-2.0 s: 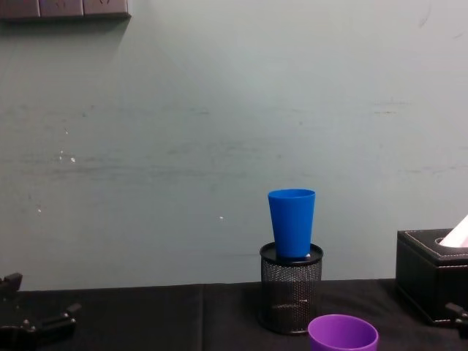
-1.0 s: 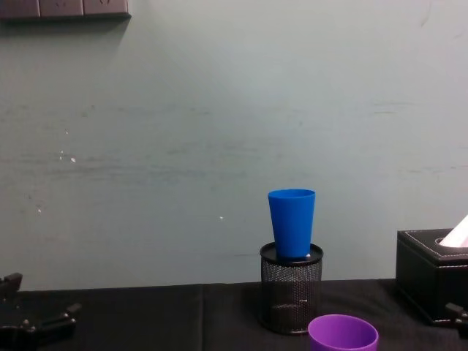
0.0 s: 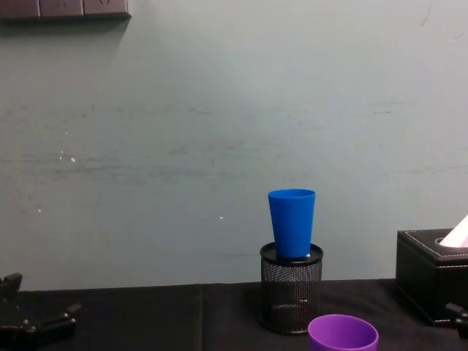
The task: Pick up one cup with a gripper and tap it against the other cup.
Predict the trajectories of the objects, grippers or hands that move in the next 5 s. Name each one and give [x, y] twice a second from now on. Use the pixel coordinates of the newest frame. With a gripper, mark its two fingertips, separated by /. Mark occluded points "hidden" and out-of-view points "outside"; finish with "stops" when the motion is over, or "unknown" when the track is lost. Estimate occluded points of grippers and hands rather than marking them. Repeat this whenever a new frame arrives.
purple plastic cup: [343, 347] [343, 347] [343, 347] [343, 347] [343, 347] [343, 347] [343, 347] [343, 347] [343, 340] [342, 297] [339, 249]
robot's right gripper: [451, 311]/outside [451, 287]/outside [433, 333]/outside outside/[425, 334] outside/[381, 329] outside/[359, 326] outside/[352, 324] outside/[347, 326] [312, 349]/[345, 325] [311, 276]/[344, 259] [306, 224]/[338, 210]

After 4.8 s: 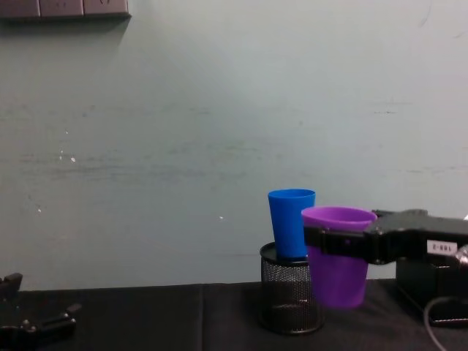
purple plastic cup: [339, 255] [339, 241] stops
robot's right gripper: [307, 235]/[340, 220] [307, 218]/[340, 205] stops

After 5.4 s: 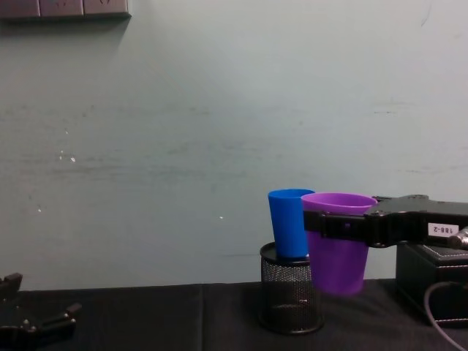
purple plastic cup: [338, 242] [338, 242] [338, 242] [337, 243] [322, 250] [312, 243] [303, 233] [301, 225] [297, 218] stops
robot's right gripper: [307, 219]/[340, 206] [307, 219]/[339, 206] [307, 219]/[339, 206] [307, 219]/[339, 206] [294, 233]/[326, 220] [282, 224]/[313, 214] [279, 215]/[309, 206] [276, 208]/[306, 200] [274, 199]/[304, 192] stops

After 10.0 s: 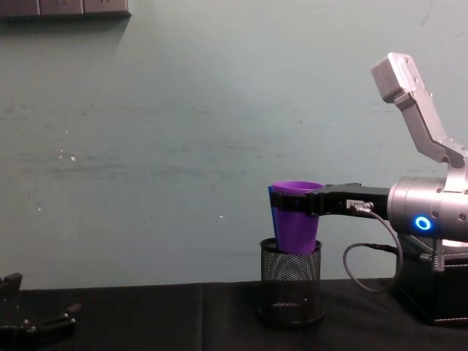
purple plastic cup: [297, 216] [298, 218] [315, 263] [333, 309] [342, 333] [344, 339] [343, 343] stops
robot's right gripper: [274, 199]/[303, 191] [274, 200]/[303, 191] [278, 216]/[308, 203] [301, 294]/[333, 274] [313, 327]/[345, 306] [313, 337]/[346, 315] [309, 339]/[351, 310] [308, 325]/[353, 295] [346, 252]/[400, 234] [400, 290]/[463, 276] [400, 296]/[462, 282]

